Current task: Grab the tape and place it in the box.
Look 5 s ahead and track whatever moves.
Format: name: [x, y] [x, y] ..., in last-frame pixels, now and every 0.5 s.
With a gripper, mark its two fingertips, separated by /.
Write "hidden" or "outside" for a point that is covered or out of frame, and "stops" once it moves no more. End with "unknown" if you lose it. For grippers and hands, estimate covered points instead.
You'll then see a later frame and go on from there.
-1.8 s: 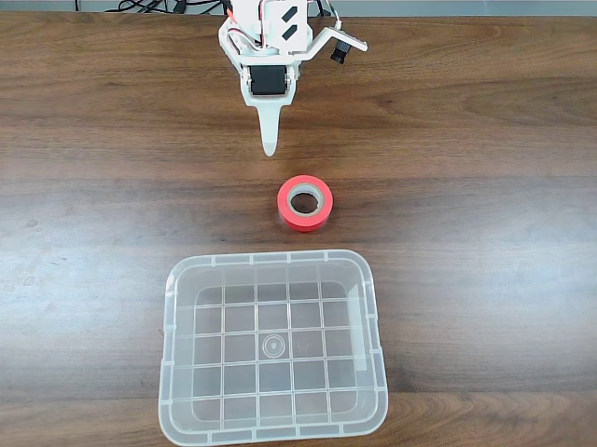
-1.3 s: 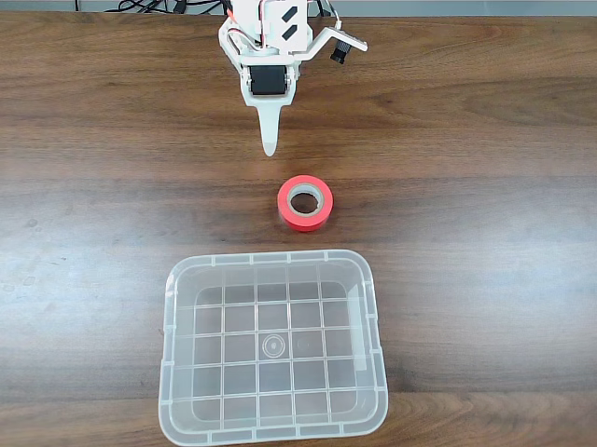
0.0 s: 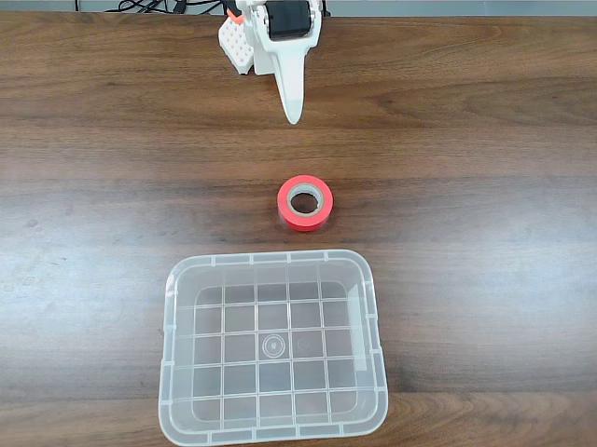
red tape roll: [305, 202] [305, 202] [305, 202] [305, 202] [305, 202] [299, 200] [292, 195] [294, 190] [298, 185] [305, 164] [296, 227]
gripper: [294, 126]/[294, 126] [297, 137]/[297, 137] [298, 182]/[298, 182] [299, 186]/[303, 199] [296, 182]/[300, 196] [291, 169]/[296, 183] [292, 169]/[298, 183] [290, 168]/[292, 172] [291, 164]/[292, 169] [296, 142]/[298, 147] [282, 150]/[283, 154]

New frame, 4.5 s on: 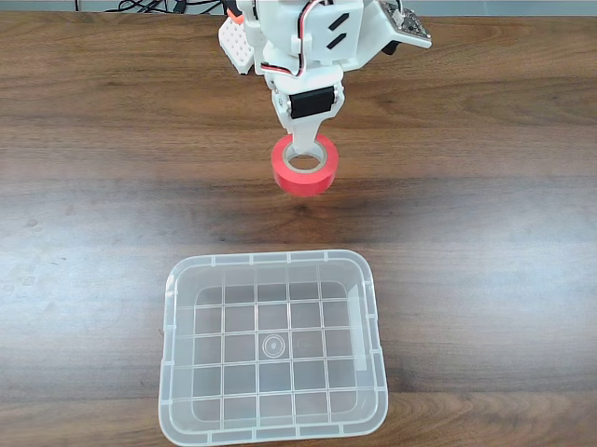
red tape roll: [305, 164] [296, 227] [288, 289] [284, 332] [288, 346] [291, 360] [293, 365] stops
gripper: [296, 142]/[298, 147] [282, 150]/[283, 154] [278, 249]/[279, 254] [280, 304]/[281, 311] [280, 307]/[283, 323] [279, 288]/[282, 303] [276, 180]/[276, 180] [270, 76]/[270, 76] [271, 130]/[271, 130] [265, 149]/[265, 149] [265, 150]/[265, 150]

